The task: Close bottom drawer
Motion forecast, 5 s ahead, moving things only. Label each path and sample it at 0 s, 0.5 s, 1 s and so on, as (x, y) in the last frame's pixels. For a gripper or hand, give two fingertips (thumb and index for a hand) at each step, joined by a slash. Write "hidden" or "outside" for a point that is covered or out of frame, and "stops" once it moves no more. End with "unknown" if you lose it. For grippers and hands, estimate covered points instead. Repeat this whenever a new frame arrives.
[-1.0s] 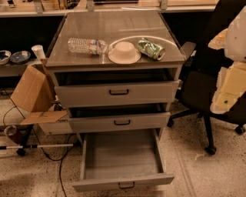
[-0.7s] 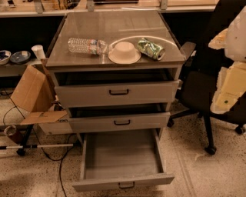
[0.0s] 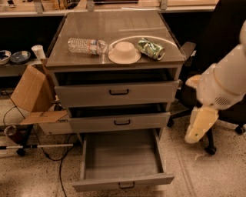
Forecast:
grey drawer with black handle: (123, 161) (123, 161) (123, 161) (123, 161) (123, 161) (123, 161) (123, 161) (123, 161) (123, 161) (123, 159) (122, 156)
white robot gripper with yellow fingers: (189, 141)/(186, 83) (177, 162)/(176, 109) (166, 183)/(165, 136) (158, 195)/(158, 156) (157, 191)/(156, 166) (156, 186)/(155, 175) (152, 187)/(151, 182) (151, 191)/(149, 186) (150, 192)/(148, 188) (149, 189)/(147, 185) (147, 187)/(147, 179)

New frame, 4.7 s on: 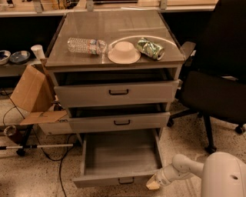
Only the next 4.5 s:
grey drawer with black handle: (123, 158) (122, 154) (121, 151) (121, 147) (122, 142) (121, 139) (120, 137) (120, 133) (120, 131) (120, 130)
black ring-shaped handheld controller: hidden hidden hidden hidden (2, 158) (7, 155) (11, 159) (8, 175) hidden hidden
white robot gripper with yellow fingers: (149, 188)/(147, 184) (147, 187)/(147, 176) (145, 186)/(147, 169) (142, 183)/(146, 161) (139, 176)/(143, 155) (135, 166)/(137, 153) (132, 148)/(132, 145) (134, 145)/(134, 141) (135, 151)/(139, 139) (137, 162)/(145, 141)
human hand: outside outside outside (0, 164)/(9, 159) (2, 167)/(14, 157) (8, 164)/(23, 154) (12, 169)/(33, 157) (7, 187)/(27, 174) outside outside

